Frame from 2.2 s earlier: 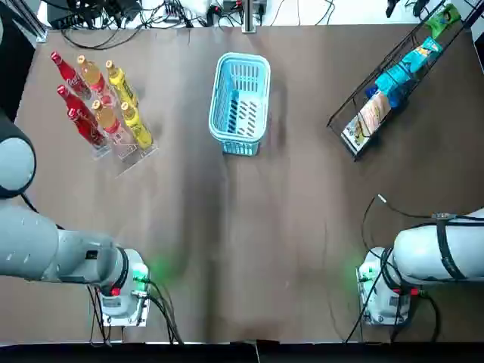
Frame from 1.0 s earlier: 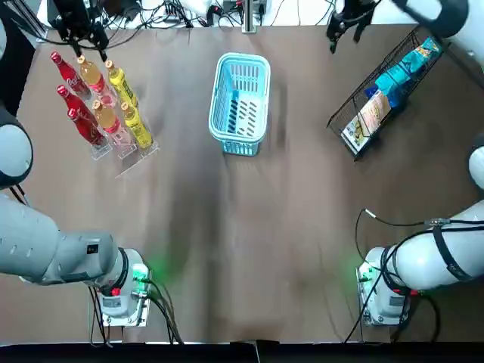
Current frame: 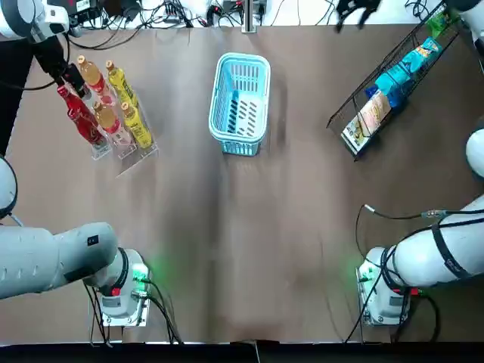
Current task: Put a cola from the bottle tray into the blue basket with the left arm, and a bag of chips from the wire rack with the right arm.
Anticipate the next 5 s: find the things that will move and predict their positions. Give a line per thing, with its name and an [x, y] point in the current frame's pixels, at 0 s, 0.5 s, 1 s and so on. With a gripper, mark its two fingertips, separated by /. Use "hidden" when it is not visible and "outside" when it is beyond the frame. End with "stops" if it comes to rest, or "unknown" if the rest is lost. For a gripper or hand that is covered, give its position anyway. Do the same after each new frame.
red cola bottle: [79, 108] [79, 108] [79, 108] [79, 108] [79, 108] [79, 108] [77, 103] [74, 85] [92, 75] [135, 80] [180, 89]
teal bag of chips: [422, 55] [422, 55] [422, 55] [422, 56] [423, 56] [424, 54] [425, 53] [430, 42] [432, 29] [420, 31] [404, 33]
left gripper: [64, 88]/[84, 95] [65, 91]/[79, 98] [66, 92]/[75, 98] [65, 94]/[73, 98] [65, 95]/[71, 99] [65, 95]/[71, 99] [62, 90]/[68, 93] [58, 67]/[65, 70] [77, 53]/[84, 55] [122, 60]/[130, 60] [170, 72]/[179, 71]
right gripper: [338, 33]/[360, 29] [390, 32]/[414, 25] [414, 39]/[432, 26] [413, 53]/[429, 43] [414, 61]/[427, 53] [417, 59]/[425, 54] [420, 57]/[425, 54] [427, 45]/[431, 43] [430, 32]/[434, 30] [418, 32]/[422, 30] [401, 32]/[406, 31]

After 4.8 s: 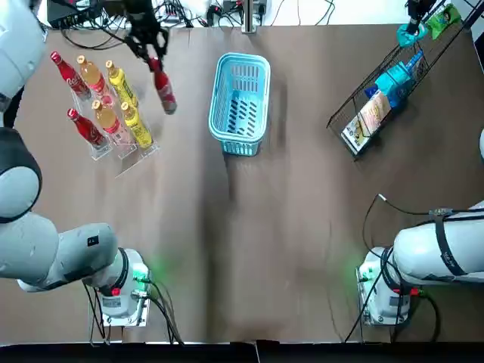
red cola bottle: [163, 88] [206, 92] [222, 100] [232, 109] [241, 118] stops
teal bag of chips: [411, 34] [392, 32] [372, 33] [350, 36] [329, 40] [304, 57] [292, 62] [281, 64] [258, 74] [242, 95] [234, 112]
left gripper: [152, 70]/[160, 68] [197, 76]/[206, 74] [215, 86]/[224, 84] [226, 96]/[235, 95] [236, 106]/[244, 105] [236, 111]/[246, 110] [224, 106]/[246, 97] [187, 70]/[211, 61] [140, 49]/[166, 51] [118, 39]/[144, 45] [99, 35]/[127, 38]
right gripper: [409, 33]/[414, 32] [390, 31]/[394, 30] [368, 32]/[373, 32] [347, 35]/[351, 34] [325, 39]/[329, 39] [300, 56]/[305, 56] [288, 61]/[293, 61] [277, 63]/[281, 63] [254, 74]/[259, 74] [244, 78]/[250, 79] [247, 73]/[255, 75]

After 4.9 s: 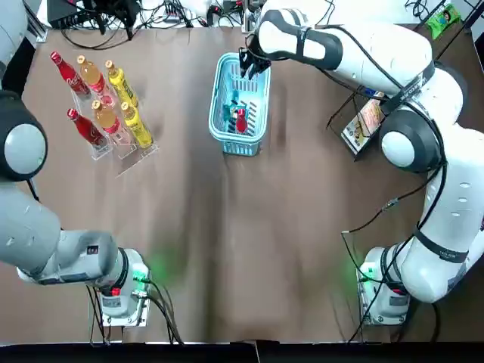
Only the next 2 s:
left gripper: [103, 34]/[130, 39] [91, 36]/[119, 36] [89, 38]/[118, 38] [90, 36]/[119, 36] [91, 34]/[120, 34]
right gripper: [242, 77]/[250, 79] [262, 62]/[270, 64] [324, 33]/[333, 33] [350, 32]/[365, 30] [375, 32]/[397, 28]

